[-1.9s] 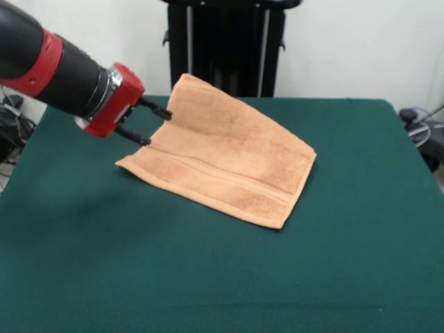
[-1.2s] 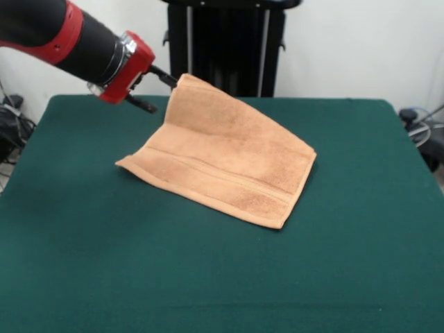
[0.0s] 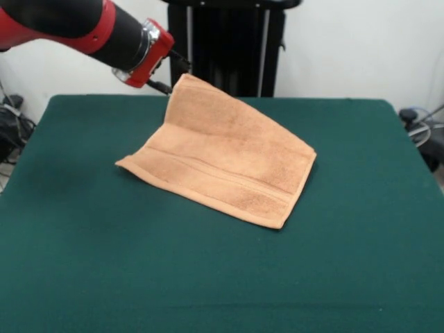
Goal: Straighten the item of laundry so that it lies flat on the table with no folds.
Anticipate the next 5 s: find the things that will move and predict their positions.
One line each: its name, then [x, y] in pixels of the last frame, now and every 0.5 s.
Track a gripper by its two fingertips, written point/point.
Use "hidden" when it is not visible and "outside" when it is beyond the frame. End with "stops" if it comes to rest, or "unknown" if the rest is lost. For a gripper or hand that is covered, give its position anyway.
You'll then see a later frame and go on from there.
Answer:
gripper: [189, 69]/[176, 88] [191, 72]/[177, 90] [194, 75]/[180, 92] [197, 82]/[183, 98] [199, 92]/[185, 107] [207, 91]/[194, 107] [214, 86]/[200, 102] [212, 86]/[199, 101] [212, 87]/[200, 102] [207, 97]/[194, 111] [198, 113]/[184, 125]

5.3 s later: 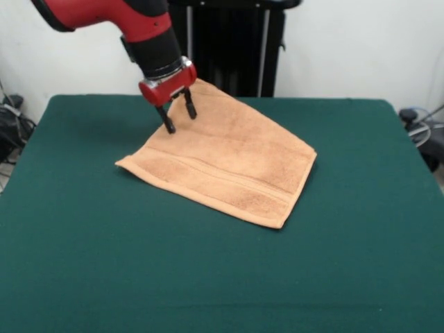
gripper: [195, 118]/[181, 129] [193, 111]/[179, 122] [197, 106]/[183, 115] [195, 104]/[181, 113] [198, 105]/[184, 114] [200, 107]/[188, 115] [200, 107]/[188, 113] [196, 103]/[184, 109] [191, 102]/[178, 108] [186, 101]/[172, 107] [168, 95]/[154, 99]

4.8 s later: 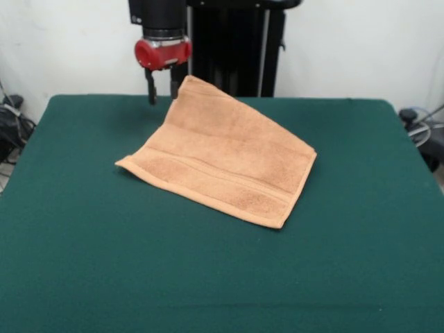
gripper: [173, 96]/[159, 101] [165, 95]/[150, 98] [166, 94]/[151, 96] [170, 94]/[155, 93] [164, 88]/[150, 85] [161, 68]/[146, 66] [168, 30]/[151, 32] [200, 24]/[184, 29] [217, 24]/[203, 31] [218, 39]/[203, 45] [212, 52]/[197, 57]

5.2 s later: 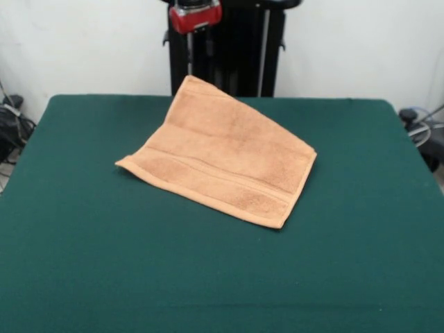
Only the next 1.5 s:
gripper: [211, 54]/[196, 60] [202, 60]/[187, 65] [193, 66]/[177, 69] [181, 71]/[166, 73]

